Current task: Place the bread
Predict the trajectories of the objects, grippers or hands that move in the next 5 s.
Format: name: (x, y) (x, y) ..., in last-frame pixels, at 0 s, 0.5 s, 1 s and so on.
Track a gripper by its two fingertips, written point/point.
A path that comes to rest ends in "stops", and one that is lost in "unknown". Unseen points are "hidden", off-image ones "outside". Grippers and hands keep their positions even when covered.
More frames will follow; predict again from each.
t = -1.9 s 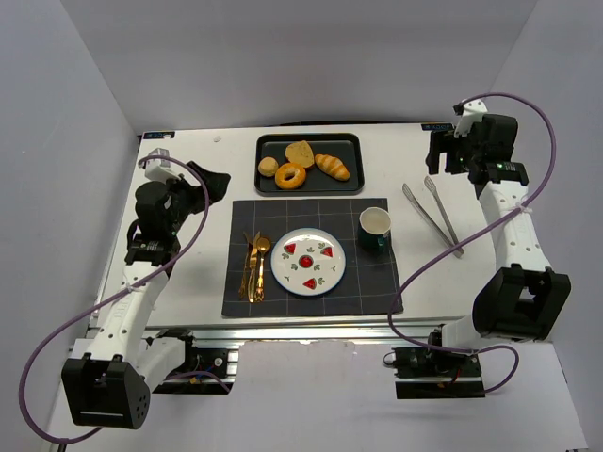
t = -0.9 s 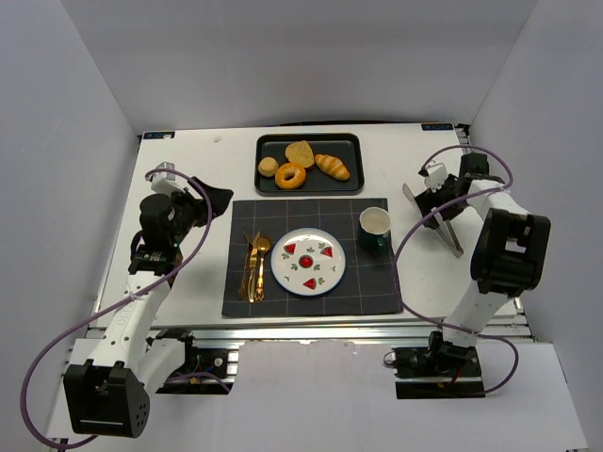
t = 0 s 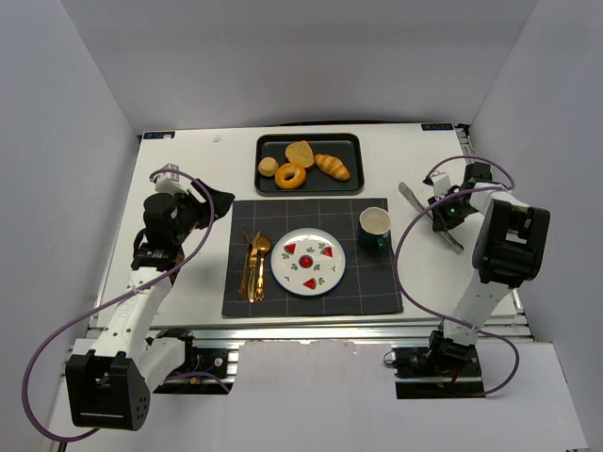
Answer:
metal tongs: (431, 218) (399, 188) (354, 164) (337, 165) (330, 174) (328, 178) (327, 181) (338, 192) (354, 241) (360, 254) (354, 211)
orange bagel: (290, 176) (290, 176) (290, 176) (290, 176) (290, 176) (289, 176) (287, 175) (292, 188) (300, 250) (303, 269) (304, 266)
robot's right gripper: (435, 228)/(437, 226) (400, 163)/(406, 157) (356, 164)/(361, 157) (334, 177)/(342, 174) (331, 183)/(341, 182) (330, 189)/(339, 189) (329, 187)/(333, 188) (341, 181)/(344, 182) (363, 255)/(365, 252) (366, 264)/(371, 257) (362, 240)/(367, 233)

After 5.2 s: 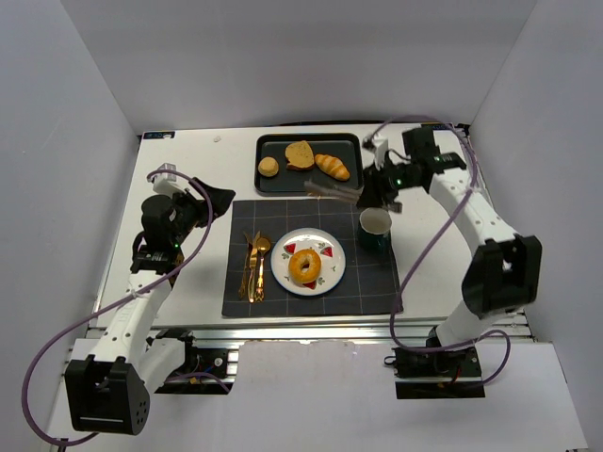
metal tongs: (352, 196) (342, 155) (331, 159) (327, 162) (326, 164) (326, 168) (328, 173) (334, 203) (343, 255) (349, 274) (352, 256)
bread slice: (300, 155) (300, 155) (300, 155) (300, 155) (299, 155) (297, 155) (290, 158) (292, 190) (302, 247) (306, 264) (307, 266)
robot's right gripper: (357, 204)/(362, 199) (344, 169)/(349, 160) (339, 164)/(342, 153) (338, 169)/(341, 158) (337, 172)/(340, 160) (341, 175)/(343, 170) (339, 163)/(341, 158) (364, 230)/(364, 223) (374, 269)/(373, 263) (376, 278)/(373, 263) (374, 270)/(373, 258)

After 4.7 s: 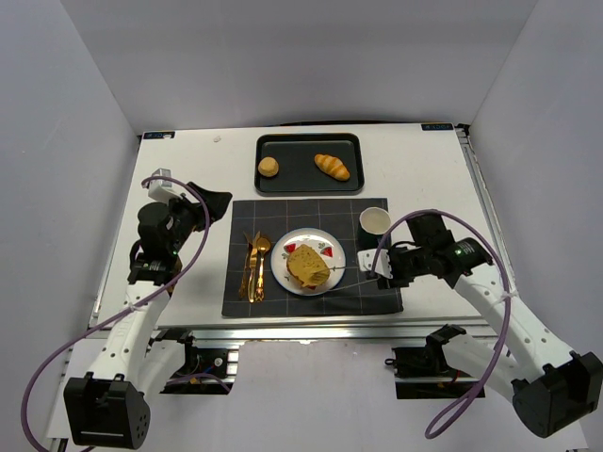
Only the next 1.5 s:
metal tongs: (352, 278) (351, 236) (432, 186) (436, 211)
robot's left gripper: (212, 202)/(229, 193) (213, 204)/(230, 194) (227, 204)/(230, 202) (223, 210)/(237, 202)
robot's right gripper: (377, 281)/(374, 265) (371, 248)/(371, 243) (433, 195)/(436, 195) (430, 226)/(445, 225)

